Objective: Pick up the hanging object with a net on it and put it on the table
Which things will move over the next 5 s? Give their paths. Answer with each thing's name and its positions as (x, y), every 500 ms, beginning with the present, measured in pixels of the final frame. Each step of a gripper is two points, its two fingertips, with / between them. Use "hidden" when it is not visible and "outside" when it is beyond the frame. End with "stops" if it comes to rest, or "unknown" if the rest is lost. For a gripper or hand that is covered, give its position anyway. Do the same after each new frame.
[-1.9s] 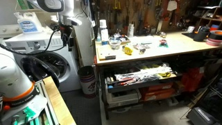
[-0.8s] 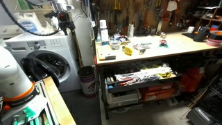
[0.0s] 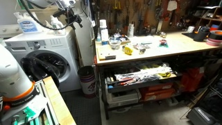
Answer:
gripper: (82, 27)/(76, 29) (86, 25)/(80, 26) (91, 28)/(85, 28) (94, 31)/(87, 31) (94, 31)/(88, 31) (95, 31)/(90, 32) (95, 32)/(92, 32) (94, 31)/(94, 31) (94, 31)/(94, 31) stops

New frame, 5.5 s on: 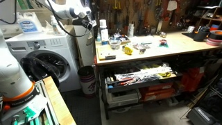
small net with long wire handle: (89, 22) (88, 25) (87, 25) (91, 25) (98, 29) (104, 35) (106, 39) (108, 43) (108, 45) stops
gripper: (91, 31)/(91, 31) (88, 32)/(88, 32) (87, 35)/(87, 35) (88, 35)/(87, 35) (95, 38)/(95, 38) (96, 42)/(96, 42) (100, 44)/(100, 44) (102, 47)/(102, 47) (104, 49)/(104, 46) (108, 46)/(107, 41) (113, 34)/(110, 30)

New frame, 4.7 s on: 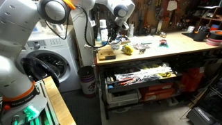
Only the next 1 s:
gripper: (110, 42)/(108, 37) (115, 31)/(112, 26) (114, 29)/(113, 26)

